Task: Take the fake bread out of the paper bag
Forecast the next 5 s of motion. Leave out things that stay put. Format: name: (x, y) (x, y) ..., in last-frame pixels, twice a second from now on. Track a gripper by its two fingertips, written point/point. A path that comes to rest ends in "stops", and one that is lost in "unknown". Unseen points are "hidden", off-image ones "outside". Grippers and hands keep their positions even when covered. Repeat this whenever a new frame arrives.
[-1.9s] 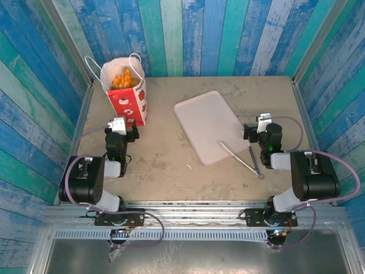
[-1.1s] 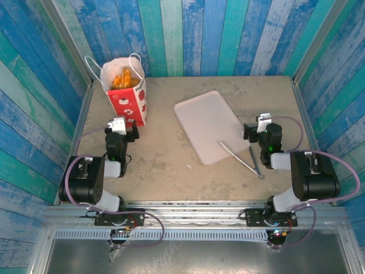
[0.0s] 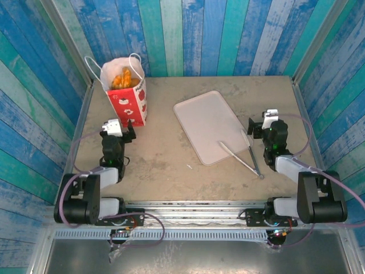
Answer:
robot's left gripper: (110, 123)/(129, 120) (93, 114)/(112, 105) (81, 80)/(101, 68) (89, 77)/(106, 68) (94, 72)/(104, 67) (99, 75)/(108, 71) (100, 76)/(107, 73) (100, 86)/(112, 80) (100, 82)/(113, 74) (99, 84)/(109, 78) (97, 80)/(107, 74)
robot's right gripper: (250, 119)/(271, 118) (256, 117)/(277, 120) (256, 117)/(277, 122) (256, 122)/(277, 128) (256, 121)/(277, 127) (255, 120)/(276, 126) (253, 120)/(274, 126) stops

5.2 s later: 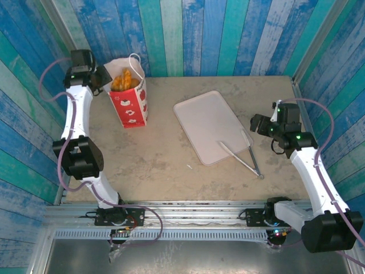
red and white paper bag: (127, 94) (127, 94) (127, 94) (127, 93) (128, 93) (132, 92) (140, 92) (144, 92) (146, 93) (148, 94) (149, 95)
round ridged bread roll: (125, 75) (125, 75) (125, 75) (126, 75) (127, 75) (132, 76) (139, 78) (145, 80) (147, 81) (149, 82) (151, 83)
braided bread loaf: (122, 83) (122, 83) (122, 83) (123, 83) (124, 83) (132, 84) (144, 85) (149, 89) (151, 92) (153, 94) (154, 96)
small golden bun: (134, 84) (134, 84) (134, 84) (134, 84) (135, 84) (140, 88) (147, 96) (148, 100) (149, 102) (149, 104) (150, 106)
robot's left gripper: (97, 81)/(108, 75) (103, 85)/(111, 80) (103, 80)/(108, 77) (105, 84)/(110, 81) (107, 84)/(109, 83) (105, 76)/(105, 76) (120, 71)/(120, 71) (138, 74)/(138, 74) (138, 73)/(139, 73) (140, 74)/(140, 74) (141, 74)/(141, 74)
robot's right gripper: (252, 120)/(272, 126) (252, 121)/(272, 126) (252, 121)/(272, 127) (251, 121)/(272, 127) (251, 121)/(272, 127) (251, 121)/(272, 127) (250, 132)/(269, 138) (247, 147)/(266, 154) (242, 157)/(260, 164) (238, 158)/(255, 165) (231, 165)/(250, 169)

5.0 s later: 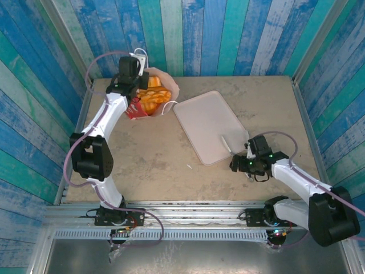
metal tongs with white tips: (242, 156) (242, 156) (239, 155) (235, 157) (230, 160) (226, 163) (226, 163) (225, 163) (225, 163) (224, 163) (227, 166)
robot's right gripper: (231, 165)/(250, 169) (230, 164)/(249, 166) (232, 163)/(241, 164) (222, 172)/(232, 170) (217, 169)/(234, 168) (217, 169)/(233, 167) (216, 171)/(232, 169) (216, 172)/(232, 172) (217, 172)/(232, 172) (220, 173)/(231, 174) (225, 176)/(229, 176)

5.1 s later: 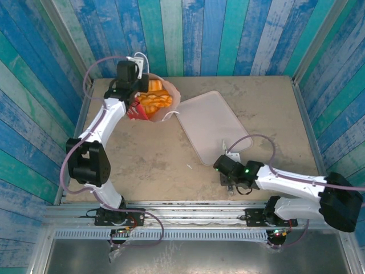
red and white paper bag: (150, 99) (151, 101) (152, 104) (153, 106) (155, 108) (157, 109) (159, 110) stops
metal tongs with white tips: (228, 167) (221, 156) (214, 146) (208, 134) (201, 127) (189, 127) (180, 119) (176, 113) (176, 112) stops
round ridged bread roll: (153, 87) (154, 89) (155, 91) (156, 93) (159, 95) (161, 96) stops
braided bread loaf: (155, 101) (156, 103) (156, 106) (158, 108) (159, 111) (160, 112) stops
smooth oval bread roll: (157, 95) (158, 97) (158, 99) (159, 101) (161, 103) (163, 104) (165, 105) stops
small golden bun: (151, 110) (151, 112) (151, 114) (152, 116) (153, 117) (154, 118) (156, 119) stops
robot's left gripper: (142, 76)/(142, 76) (143, 81)/(143, 81) (143, 81)/(144, 81) (146, 83)/(146, 83) (149, 85)/(150, 85) (153, 87)/(153, 87) (154, 87)/(155, 87) (156, 88)/(156, 88) stops
robot's right gripper: (225, 175)/(230, 175) (221, 152)/(227, 152) (214, 149)/(218, 149) (208, 144)/(211, 144) (200, 136)/(203, 136) (189, 136)/(193, 137) (179, 127)/(184, 130) (175, 121)/(181, 125) (173, 117)/(179, 122) (173, 115)/(178, 121) (172, 114)/(176, 119)

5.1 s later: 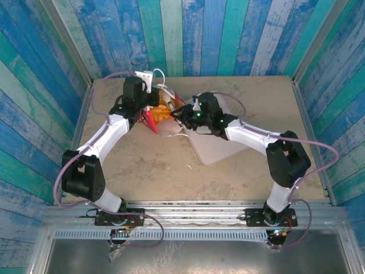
metal tongs with white tips: (176, 110) (176, 111) (179, 115) (183, 121) (193, 121) (215, 113) (222, 114) (219, 110) (218, 108) (218, 110) (224, 111)
round ridged bread roll: (164, 98) (164, 98) (165, 100) (167, 103) (173, 99) (199, 86) (211, 98) (210, 97) (211, 95) (210, 98) (209, 100)
smooth oval bread roll: (167, 105) (166, 105) hidden hidden (161, 100) stops
robot's left gripper: (157, 89)/(158, 89) (157, 88)/(157, 88) (154, 84)/(154, 84) (151, 82)/(151, 82) stops
robot's right gripper: (172, 114)/(175, 118) (173, 116)/(177, 119) (175, 120)/(178, 123) (184, 129)/(188, 131) (194, 131)/(198, 132) (216, 123)/(221, 124) (222, 121)/(227, 123) (219, 117)/(223, 119) (219, 114)/(223, 116) (219, 116)/(225, 120) (224, 118)/(230, 123)

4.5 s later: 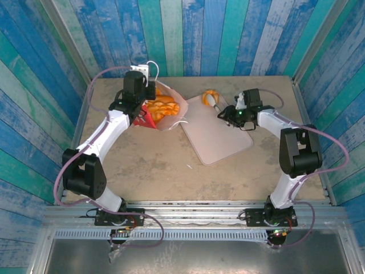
metal tongs with white tips: (218, 110) (224, 111) (225, 112) (206, 119) (194, 125) (191, 124) (190, 127) (188, 128) (182, 130) (180, 132) (179, 135)
robot's left gripper: (149, 83)/(149, 83) (149, 83)/(149, 83) (150, 83)/(151, 83) (152, 84)/(152, 84) (155, 89)/(155, 89) (157, 94)/(158, 94) stops
robot's right gripper: (219, 116)/(225, 120) (224, 118)/(230, 123) (226, 118)/(232, 122) (208, 127)/(213, 129) (195, 134)/(200, 136) (193, 132)/(198, 134) (192, 133)/(197, 135) (189, 135)/(194, 138) (181, 137)/(185, 141) (179, 139)/(184, 143) (181, 142)/(185, 146)

